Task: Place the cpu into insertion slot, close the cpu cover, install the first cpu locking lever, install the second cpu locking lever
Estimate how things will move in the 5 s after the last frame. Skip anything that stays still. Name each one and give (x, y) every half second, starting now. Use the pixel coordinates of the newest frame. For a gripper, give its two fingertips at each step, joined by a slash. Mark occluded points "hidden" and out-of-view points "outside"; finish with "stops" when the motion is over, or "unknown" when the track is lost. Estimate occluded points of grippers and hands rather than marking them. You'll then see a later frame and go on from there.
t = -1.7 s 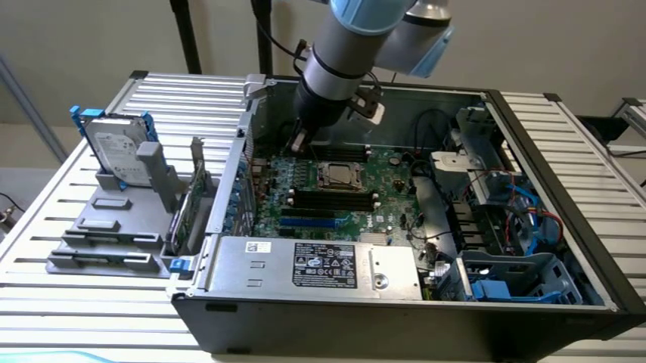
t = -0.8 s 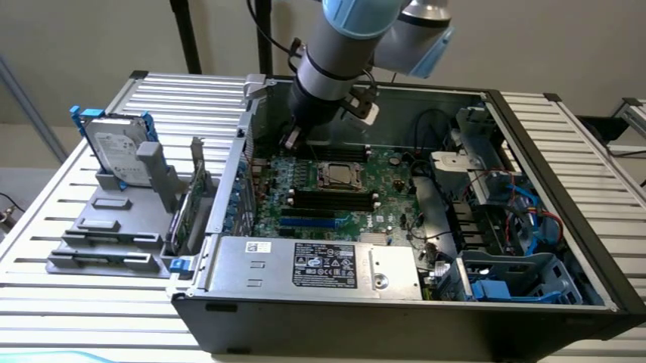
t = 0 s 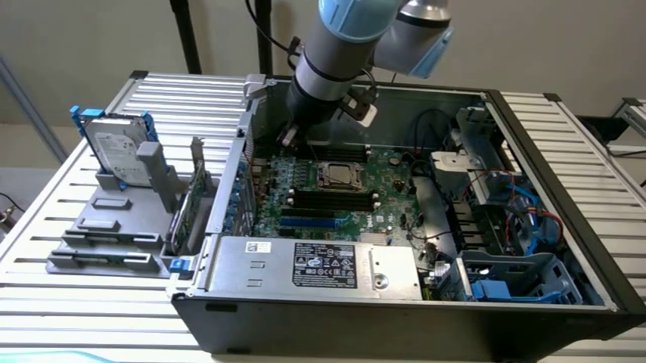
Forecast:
gripper: (292, 148)/(292, 148) (292, 146)/(293, 146) (293, 145)/(293, 145) (293, 144)/(293, 144) (292, 143)/(292, 143) (293, 142)/(293, 142) (295, 142)/(295, 141) (298, 141)/(298, 141) (300, 140)/(300, 140) (302, 140)/(303, 139) (306, 140)/(306, 139)

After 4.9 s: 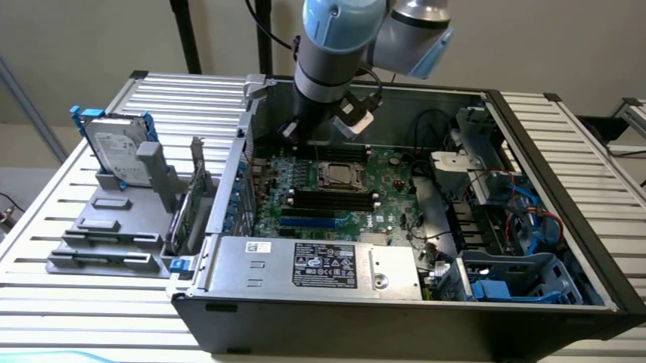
metal cpu locking lever: (316, 148) (320, 149) (325, 150) (329, 150) (333, 151) stops
gripper: (305, 140)/(306, 139) (309, 139)/(309, 139) (312, 138)/(312, 138) (320, 139)/(320, 139) (327, 139)/(327, 139) (327, 140)/(328, 140) (328, 143)/(328, 143) (327, 146)/(327, 146) (325, 150)/(325, 149) (324, 153)/(325, 153) (324, 155)/(324, 155)

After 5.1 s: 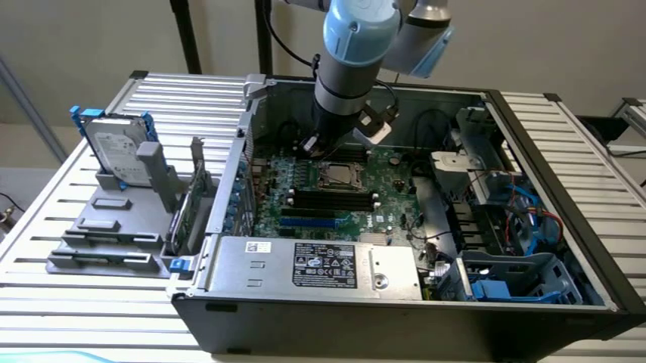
gripper: (324, 155)/(324, 155) (324, 155)/(324, 155) (324, 156)/(324, 156) (325, 157)/(325, 157) (327, 158)/(327, 157) (330, 158)/(330, 158) (333, 159)/(333, 159) (336, 160)/(336, 159) (339, 160)/(339, 160) stops

